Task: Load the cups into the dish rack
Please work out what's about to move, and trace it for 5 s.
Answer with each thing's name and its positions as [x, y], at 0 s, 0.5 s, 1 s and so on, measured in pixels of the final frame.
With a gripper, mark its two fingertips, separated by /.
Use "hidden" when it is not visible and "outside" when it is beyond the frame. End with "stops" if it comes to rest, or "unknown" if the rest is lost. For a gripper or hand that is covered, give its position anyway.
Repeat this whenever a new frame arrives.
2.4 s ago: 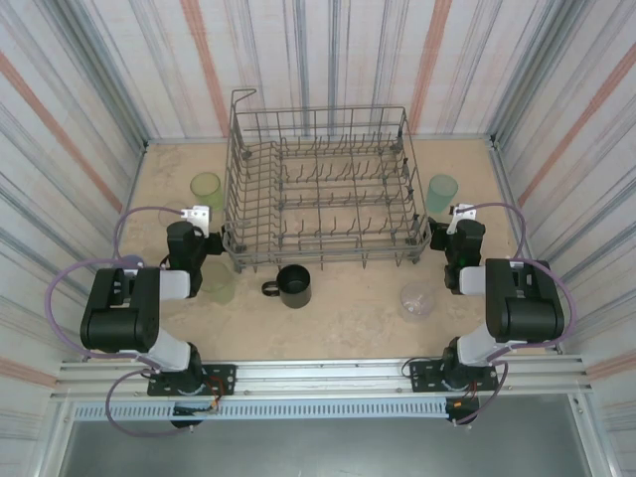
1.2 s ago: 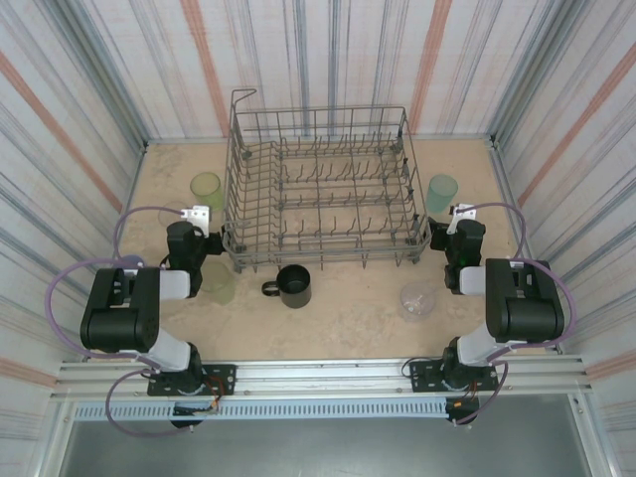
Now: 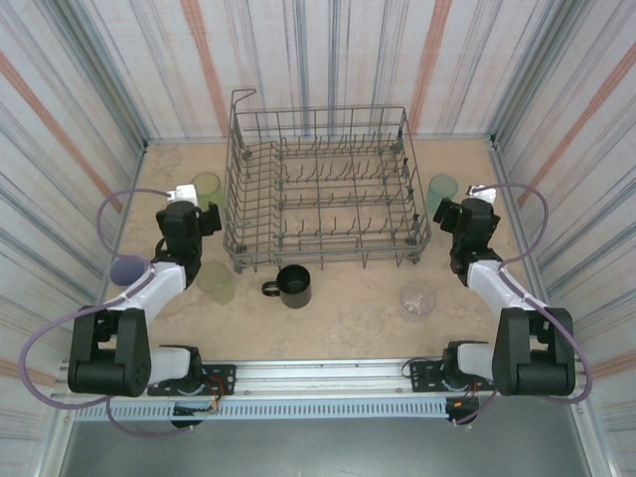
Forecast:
teal plastic cup: [440, 193] [440, 193] [440, 193] [440, 193] [440, 193] [441, 188] [452, 171] [420, 155] [389, 139] [370, 148] [351, 155]
robot's left gripper: [173, 210]/[209, 204] [150, 212]/[186, 196] [155, 211]/[192, 195] [167, 217]/[203, 202] [170, 219]/[205, 205] [168, 221]/[204, 207] [172, 213]/[208, 202] [179, 202]/[213, 189] [199, 190]/[230, 176] [241, 164]/[267, 149] [272, 155]/[293, 136]
robot's right gripper: [447, 199]/[482, 211] [454, 188]/[488, 204] [453, 178]/[484, 194] [454, 188]/[473, 202] [453, 192]/[462, 199] [452, 195]/[453, 196] [462, 179]/[463, 180] [441, 150]/[443, 151] [399, 144]/[401, 145] [380, 153]/[381, 153] [361, 164]/[362, 165]

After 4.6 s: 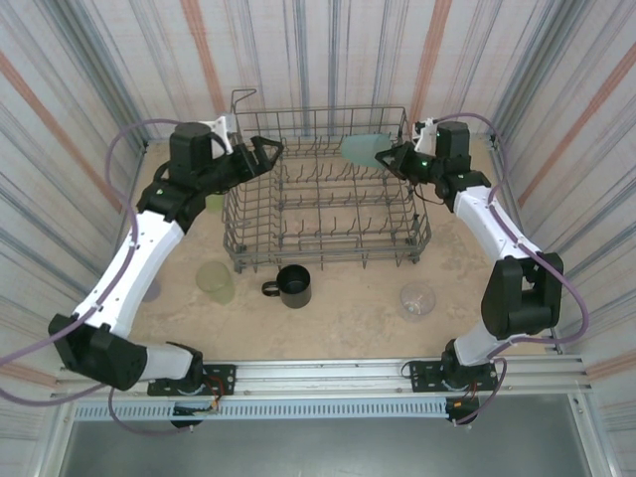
teal plastic cup: [366, 150] [347, 156] [330, 154] [324, 156] [323, 157] [324, 159] [320, 156] [317, 129] [312, 135] [305, 143] [306, 155]
robot's left gripper: [255, 161]/[280, 147] [276, 155]/[296, 135] [288, 168]/[303, 141] [306, 169]/[319, 141] [313, 163]/[321, 141] [313, 161]/[320, 142] [307, 156]/[317, 139] [298, 125]/[312, 110] [293, 126]/[314, 117] [287, 129]/[310, 126] [293, 141]/[317, 142]
robot's right gripper: [377, 156]/[378, 156] [356, 161]/[357, 161] [338, 160]/[338, 161] [330, 161]/[331, 162] [328, 161]/[328, 162] [327, 159]/[328, 163] [331, 160]/[336, 169] [351, 175]/[369, 184] [374, 190]/[399, 198] [382, 203]/[412, 208] [384, 207]/[415, 211]

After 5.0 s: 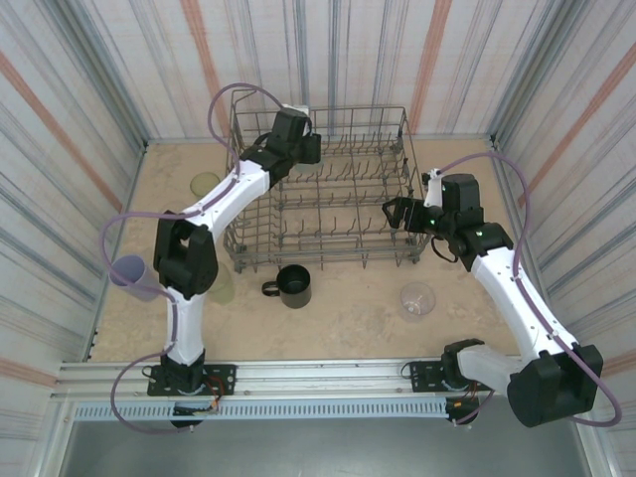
teal plastic cup: [306, 155] hidden hidden hidden hidden hidden hidden hidden [303, 170] stops
robot's left gripper: [293, 141]/[317, 142] [293, 145]/[316, 147] [294, 145]/[317, 148] [296, 151]/[318, 155] [297, 151]/[318, 157] [294, 158]/[316, 162] [286, 162]/[318, 164] [279, 156]/[313, 156] [269, 145]/[305, 141] [262, 152]/[300, 148] [243, 181]/[282, 176]
robot's right gripper: [384, 207]/[415, 211] [386, 205]/[417, 208] [386, 205]/[418, 209] [386, 205]/[418, 209] [386, 205]/[418, 209] [387, 205]/[418, 208] [389, 205]/[421, 208] [390, 209]/[421, 212] [389, 213]/[420, 217] [390, 221]/[419, 228] [394, 231]/[423, 239]

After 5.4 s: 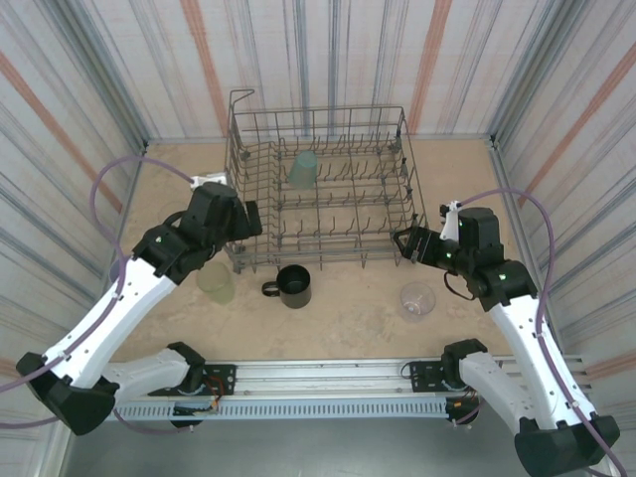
pale green plastic cup: [216, 282] [216, 282] [216, 282] [216, 282] hidden hidden hidden hidden hidden [238, 159] [253, 156]
robot's left gripper: [216, 216]/[256, 209] [209, 252]/[239, 247] [215, 273]/[237, 269] [224, 278]/[237, 277] [222, 280]/[223, 280] [207, 268]/[208, 268] [190, 244]/[190, 244] [194, 198]/[195, 198] [210, 171]/[211, 171] [236, 158]/[236, 157] [249, 147]/[249, 147]
robot's right gripper: [396, 237]/[425, 245] [395, 239]/[424, 249] [392, 239]/[422, 248] [391, 239]/[420, 249] [390, 236]/[419, 246] [390, 237]/[418, 246] [390, 237]/[418, 246] [385, 238]/[413, 248] [381, 230]/[406, 243] [377, 205]/[399, 218] [375, 187]/[395, 200]

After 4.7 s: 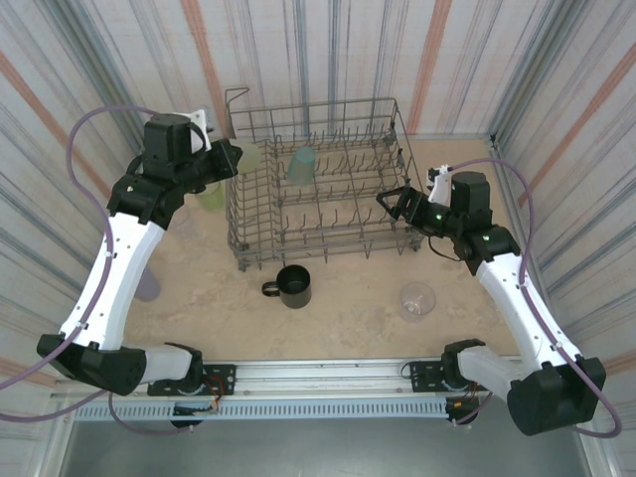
pale green plastic cup: [238, 159] [262, 154] [302, 153] [327, 150] [338, 151] [342, 154] [343, 157] [346, 152] [344, 143] [341, 148] [340, 152]
robot's left gripper: [238, 153]/[239, 152] [260, 148]/[260, 148] [295, 147]/[296, 146] [319, 144]/[319, 144] [327, 144]/[328, 144] [334, 147]/[334, 146] [325, 164]/[333, 150] [292, 168]/[310, 153] [251, 174]/[276, 160] [231, 185]/[259, 174] [225, 193]/[253, 182]
robot's right gripper: [378, 197]/[400, 210] [370, 179]/[388, 194] [356, 163]/[367, 180] [352, 146]/[356, 165] [353, 138]/[354, 160] [353, 135]/[351, 151] [352, 140]/[351, 156] [352, 134]/[359, 148] [347, 119]/[364, 127] [335, 124]/[358, 125] [331, 129]/[354, 126]

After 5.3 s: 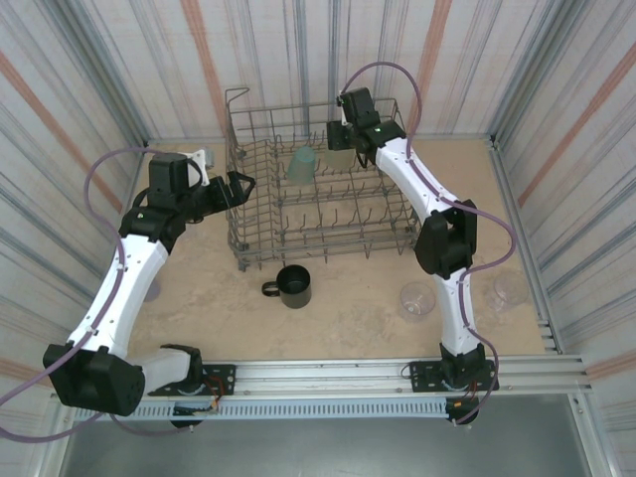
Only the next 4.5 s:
robot's left gripper: [225, 193]/[253, 183] [224, 193]/[252, 183] [223, 193]/[252, 183] [223, 194]/[251, 184] [221, 195]/[250, 185] [220, 196]/[249, 186] [216, 195]/[245, 184] [214, 196]/[243, 185] [205, 203]/[235, 190] [194, 199]/[227, 184]
robot's right gripper: [330, 134]/[352, 131] [328, 134]/[350, 131] [327, 140]/[349, 136] [326, 145]/[347, 142] [325, 148]/[346, 145] [322, 150]/[346, 146] [315, 151]/[347, 148] [317, 137]/[352, 135] [334, 162]/[369, 163] [348, 192]/[382, 193]

